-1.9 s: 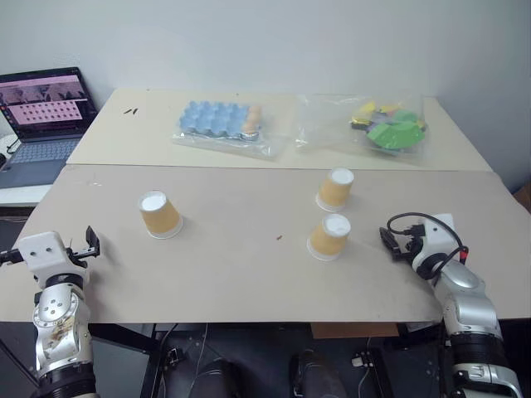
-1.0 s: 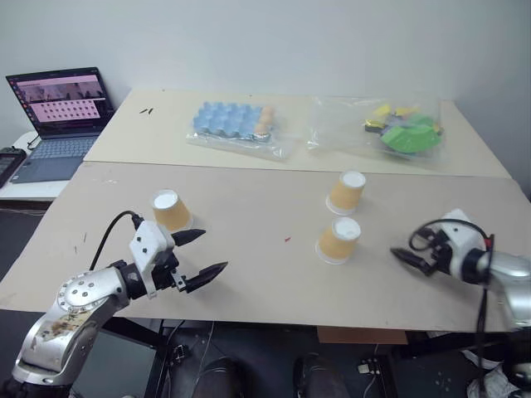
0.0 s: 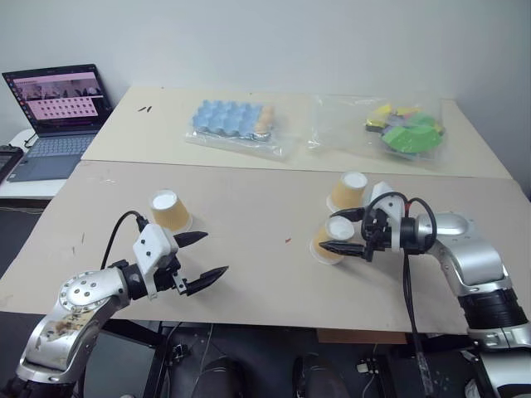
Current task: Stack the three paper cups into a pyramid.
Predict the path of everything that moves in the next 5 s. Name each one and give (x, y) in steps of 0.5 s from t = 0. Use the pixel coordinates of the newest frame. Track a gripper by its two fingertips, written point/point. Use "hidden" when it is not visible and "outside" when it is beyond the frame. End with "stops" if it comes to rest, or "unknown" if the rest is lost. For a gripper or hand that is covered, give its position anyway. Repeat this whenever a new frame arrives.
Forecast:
tan paper cup: (333, 240) (330, 236) (282, 232) (254, 231) (255, 231) (256, 231) (256, 231) (256, 231) (256, 231) (256, 231) (249, 231)
tan paper cup: (346, 193) (346, 193) (343, 192) (342, 191) (342, 190) (342, 190) (346, 180) (347, 177) (333, 194) (315, 215) (290, 229)
right gripper: (319, 244)/(329, 216) (318, 239)/(330, 216) (270, 237)/(280, 211) (249, 236)/(260, 205) (293, 215)/(311, 192) (338, 194)/(362, 178) (336, 177)/(362, 166) (335, 168)/(360, 160) (322, 189)/(341, 175) (305, 216)/(318, 195) (279, 234)/(288, 209)

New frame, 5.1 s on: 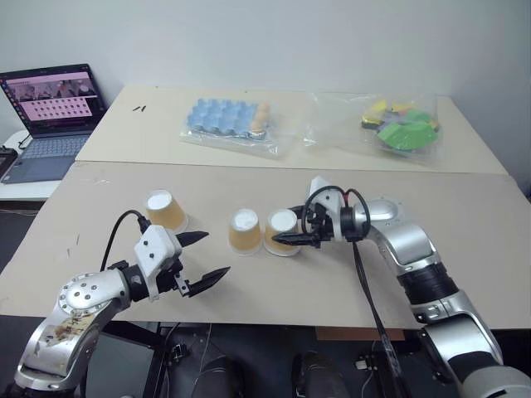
tan paper cup: (168, 212) (168, 212) (168, 212) (170, 211) (175, 211) (182, 206) (256, 150) (273, 185) (274, 194) (275, 204) (275, 203)
left gripper: (231, 267)/(210, 234) (206, 260)/(178, 233) (173, 239)/(143, 218) (183, 216)/(155, 195) (196, 211)/(171, 193) (200, 204)/(180, 189) (277, 157)/(261, 135) (290, 196)/(276, 169) (291, 207)/(279, 175) (292, 218)/(281, 182) (294, 205)/(288, 172)
right gripper: (271, 238)/(280, 212) (287, 203)/(298, 171) (296, 206)/(311, 173) (306, 212)/(323, 181) (306, 227)/(322, 195) (307, 232)/(323, 201) (306, 231)/(324, 202) (310, 235)/(329, 209) (312, 233)/(331, 207) stops

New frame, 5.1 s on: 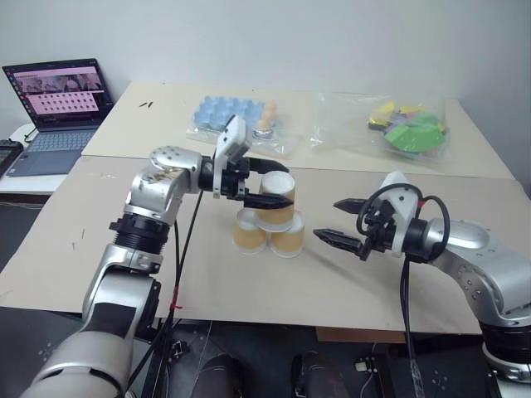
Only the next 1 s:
left gripper: (295, 202)/(290, 170) (274, 141)/(256, 109) (119, 188)/(81, 192)
right gripper: (313, 231)/(333, 205) (308, 229)/(326, 203) (350, 239)/(373, 218)

